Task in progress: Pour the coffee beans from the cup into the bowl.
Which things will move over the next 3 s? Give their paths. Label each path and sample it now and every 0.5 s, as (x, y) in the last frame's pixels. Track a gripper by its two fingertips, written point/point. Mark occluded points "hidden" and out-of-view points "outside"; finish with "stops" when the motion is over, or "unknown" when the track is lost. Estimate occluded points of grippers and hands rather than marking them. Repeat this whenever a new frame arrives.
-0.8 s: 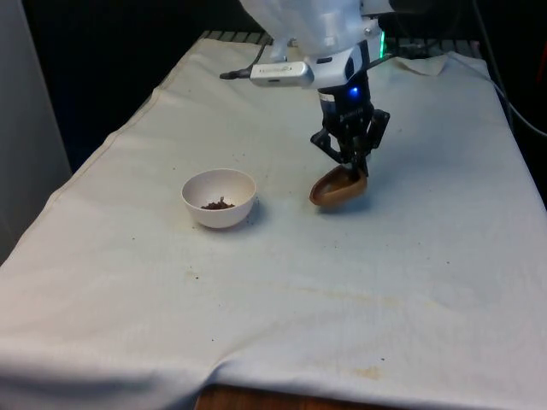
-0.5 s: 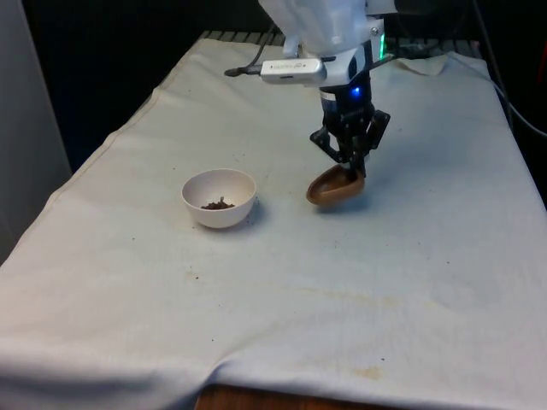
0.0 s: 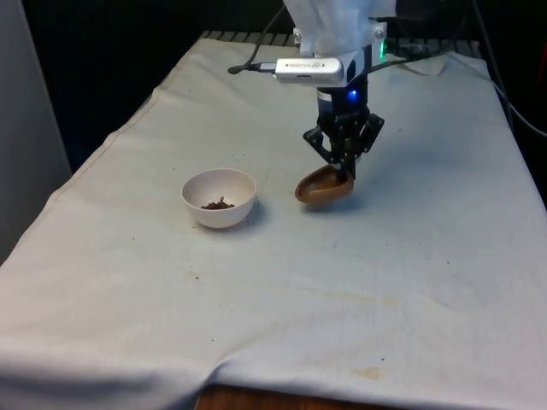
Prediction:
brown wooden cup: (325, 185) (315, 190) (324, 191) (329, 196) (331, 201) stops
black robot gripper: (342, 181)/(351, 179) (333, 188)/(344, 188) (341, 190)/(352, 190) (345, 192)/(357, 192) (343, 190)/(363, 189) (336, 181)/(372, 179) (329, 173)/(380, 169)

